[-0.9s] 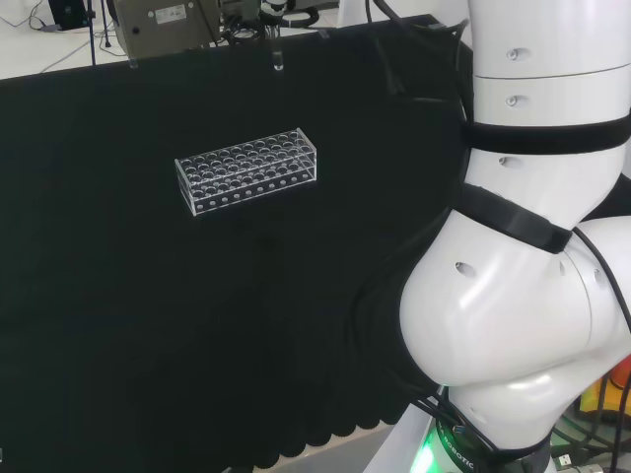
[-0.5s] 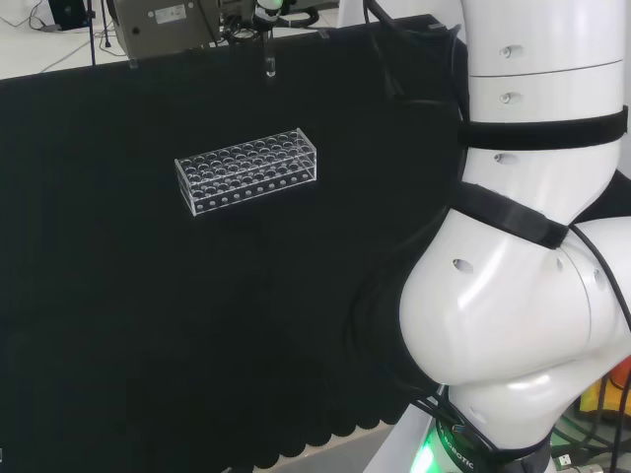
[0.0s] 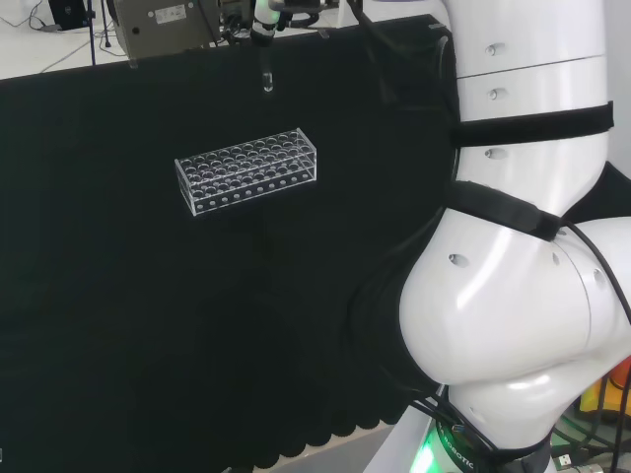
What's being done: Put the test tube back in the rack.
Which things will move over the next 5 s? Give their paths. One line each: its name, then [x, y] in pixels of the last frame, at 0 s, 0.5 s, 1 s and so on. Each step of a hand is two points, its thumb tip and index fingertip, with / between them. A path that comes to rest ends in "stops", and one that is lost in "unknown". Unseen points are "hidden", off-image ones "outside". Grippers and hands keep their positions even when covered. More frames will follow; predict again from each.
clear glass test tube: [264, 57] [266, 76] [271, 89] [269, 99] [266, 102] [267, 106] [267, 111] [268, 115] [268, 118] [269, 125] [269, 132]
black and white robot hand: [260, 43]/[267, 38] [261, 61]/[268, 55] [267, 75]/[274, 68] [265, 84]/[272, 78] [261, 87]/[269, 81] [261, 91]/[269, 85] [261, 96]/[269, 90] [262, 99]/[270, 93] [262, 104]/[270, 97] [263, 111]/[271, 104] [262, 119]/[271, 112]

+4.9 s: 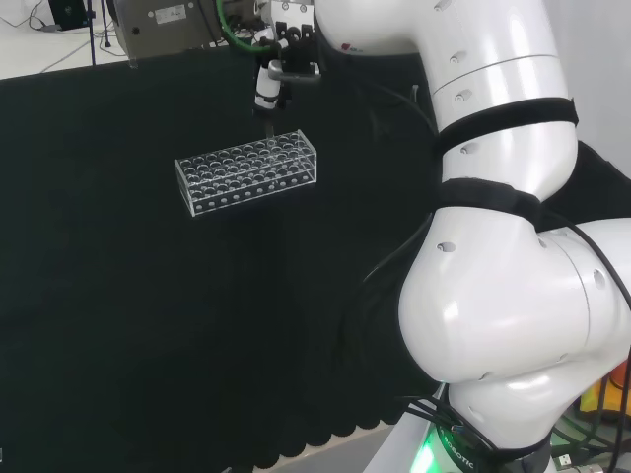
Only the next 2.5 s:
clear glass test tube: [269, 130] [266, 141] stops
black and white robot hand: [263, 116]/[271, 109] [259, 129]/[268, 122] [260, 140]/[269, 132] [255, 141]/[269, 134] [243, 100]/[266, 103] [230, 59]/[263, 73]

